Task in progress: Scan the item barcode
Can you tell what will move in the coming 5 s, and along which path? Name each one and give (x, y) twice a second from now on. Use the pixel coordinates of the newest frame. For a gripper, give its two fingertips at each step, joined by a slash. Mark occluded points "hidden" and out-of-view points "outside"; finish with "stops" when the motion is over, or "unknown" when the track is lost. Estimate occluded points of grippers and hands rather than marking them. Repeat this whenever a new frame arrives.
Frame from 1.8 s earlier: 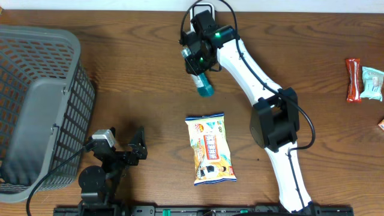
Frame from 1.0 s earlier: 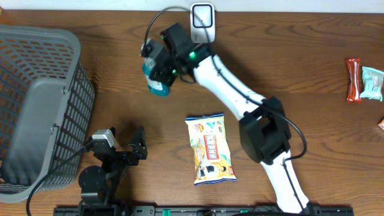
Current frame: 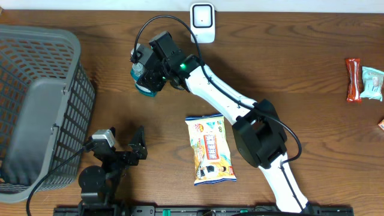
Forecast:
teal mouthwash bottle: (143, 76) (143, 77) (143, 77) (144, 78) (147, 84) (151, 89) (159, 93) (175, 95) (195, 88) (211, 62) (218, 14)
robot's right gripper: (139, 82)/(148, 69) (133, 84)/(144, 68) (132, 76)/(139, 66) (132, 77)/(140, 66) (134, 78)/(140, 69) (136, 77)/(139, 72) (157, 91)/(160, 88) (178, 90)/(180, 90) (193, 82)/(198, 80) (207, 52)/(214, 49) (208, 10)/(215, 7)

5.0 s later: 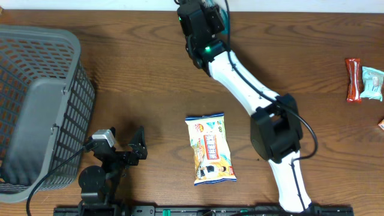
teal mouthwash bottle: (218, 14) (214, 10) (228, 12) (301, 37) (338, 71) hidden hidden (351, 84) stops
yellow snack bag: (211, 149) (211, 149) (211, 149) (211, 149) (211, 149) (211, 149) (211, 149) (211, 149) (211, 149) (211, 148) (194, 161)
red snack bar: (353, 80) (353, 80) (353, 80) (353, 80) hidden hidden hidden (367, 87) stops
robot's right gripper: (208, 10)/(215, 7) (202, 1)/outside (212, 4)/outside (298, 30)/(304, 26) (343, 64)/(351, 62) (331, 46)/(363, 49) (254, 52)/(291, 58) (191, 116)/(223, 112) (188, 146)/(215, 138) (204, 147)/(209, 144) (188, 160)/(188, 160)

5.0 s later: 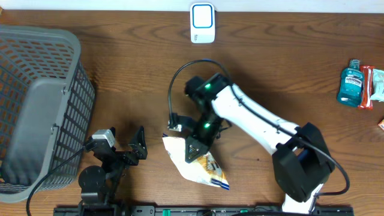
teal mouthwash bottle: (351, 84) (351, 84) (351, 84) (351, 84) (351, 84) (351, 84) (351, 84) (351, 84) (351, 84) (362, 87) (365, 87)
yellow snack bag: (194, 161) (191, 151) (197, 122) (208, 81) (226, 40) (226, 33) (237, 32) (247, 31) (298, 75) (335, 77) (342, 78)
red snack bar: (367, 87) (367, 87) (367, 87) (367, 87) (367, 87) (367, 87) (367, 87) (367, 87) (367, 87) (377, 90) (379, 90)
robot's right gripper: (188, 160)/(188, 160) (185, 147)/(185, 147) (189, 144)/(189, 144) (205, 80)/(205, 80) (222, 33)/(222, 33) (222, 27)/(222, 27) (222, 8)/(222, 8) (234, 24)/(234, 24) (297, 68)/(297, 68) (342, 73)/(342, 73) (320, 40)/(353, 40)

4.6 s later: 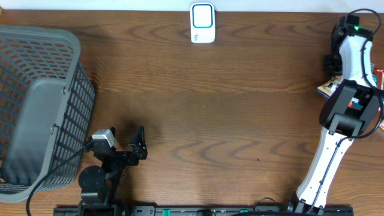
robot's right gripper: (337, 74)/(349, 74) (320, 24)/(356, 24) (317, 36)/(367, 34) (344, 90)/outside (348, 105)/outside (308, 121)/(358, 116) (291, 116)/(331, 113) (281, 119)/(315, 117) (280, 122)/(313, 122) stops

